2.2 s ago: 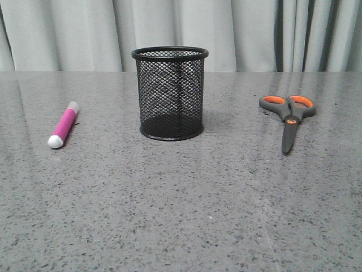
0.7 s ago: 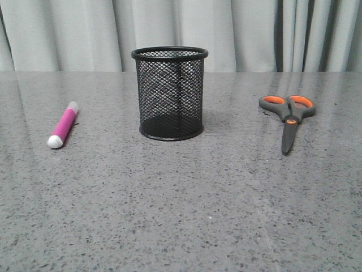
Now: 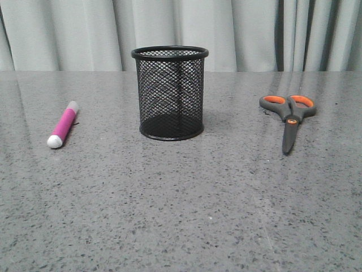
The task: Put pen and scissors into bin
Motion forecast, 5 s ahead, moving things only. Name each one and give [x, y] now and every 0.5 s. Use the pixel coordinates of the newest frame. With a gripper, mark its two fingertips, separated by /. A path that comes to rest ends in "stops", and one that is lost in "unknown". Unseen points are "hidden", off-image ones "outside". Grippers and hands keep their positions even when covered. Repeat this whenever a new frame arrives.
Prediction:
pink pen: [63, 125] [63, 125] [63, 125] [63, 125] [63, 125] [63, 125] [58, 124] [48, 122] [59, 25] [158, 1] [188, 27]
robot's left gripper: outside outside outside outside outside/[14, 70] [50, 100]/[70, 100] [61, 117]/[80, 119] [68, 118]/[73, 119] [65, 25]/[71, 25] outside [205, 14]/[211, 13]

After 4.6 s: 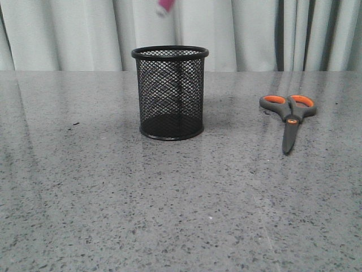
pink pen: [182, 0] [189, 33] [182, 49] [176, 65] [169, 80] stops
grey and orange scissors: [290, 117] [290, 117] [290, 117] [290, 117] [290, 117] [290, 117] [290, 117] [290, 117] [288, 117] [292, 115] [255, 74]
robot's left gripper: outside [203, 19]/[209, 19] [187, 35]/[203, 33] outside outside stops
robot's right gripper: outside outside outside outside [361, 31]/outside [294, 80]/[328, 81] [280, 111]/[311, 111] [281, 118]/[312, 118] [277, 120]/[308, 119] [283, 118]/[299, 117] [281, 52]/[297, 52]

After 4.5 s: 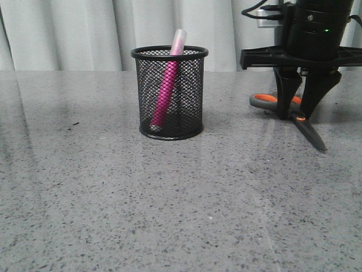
pink pen: [169, 80] [169, 80] [169, 80] [169, 80] [169, 80] [169, 80] [169, 80] [165, 80] [160, 80] stops
grey and orange scissors: [292, 115] [255, 74] [219, 33] [189, 3] [187, 16] [185, 29] [184, 41] [174, 49] [156, 53] stops
robot's right gripper: [283, 118]/[299, 117] [281, 52]/[297, 52] outside outside [180, 13]/[193, 16] [180, 25]/[193, 28] [177, 30]/[191, 33] [175, 25]/[195, 29] outside/[202, 3] outside outside

